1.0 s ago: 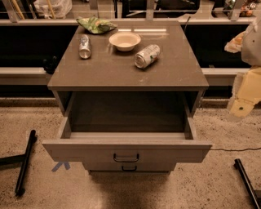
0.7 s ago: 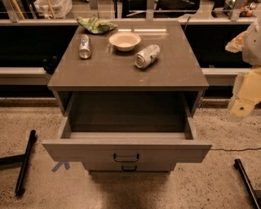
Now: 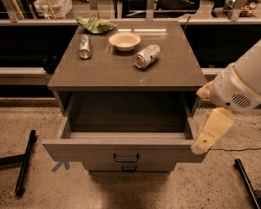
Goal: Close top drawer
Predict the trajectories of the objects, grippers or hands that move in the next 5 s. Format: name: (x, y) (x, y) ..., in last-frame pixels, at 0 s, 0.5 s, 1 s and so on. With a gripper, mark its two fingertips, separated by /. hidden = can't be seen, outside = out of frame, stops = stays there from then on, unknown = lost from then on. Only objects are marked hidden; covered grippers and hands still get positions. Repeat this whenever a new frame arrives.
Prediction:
grey top drawer: (127, 125) (127, 125) (127, 125) (127, 125) (127, 125) (127, 125) (127, 125) (127, 125) (127, 115) stops
robot gripper with yellow fingers: (196, 151)/(198, 94) (193, 154)/(195, 97) (188, 153)/(191, 101) (182, 150)/(185, 109) (178, 144)/(178, 124) (174, 144)/(172, 138) (171, 154)/(170, 149) (170, 163)/(169, 159) (162, 159)/(162, 156) (164, 158)/(164, 154) (173, 151)/(172, 147)

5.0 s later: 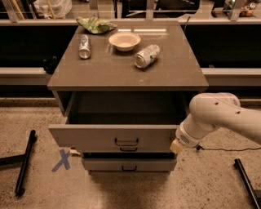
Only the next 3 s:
grey top drawer: (127, 114) (127, 110) (127, 107) (127, 104) (127, 102) stops
robot gripper with yellow fingers: (173, 151)/(172, 147) (175, 146)/(174, 142) (171, 138)/(171, 135) (168, 128)/(167, 125) (165, 122)/(164, 119) (167, 124)/(165, 120) (173, 132)/(171, 128)

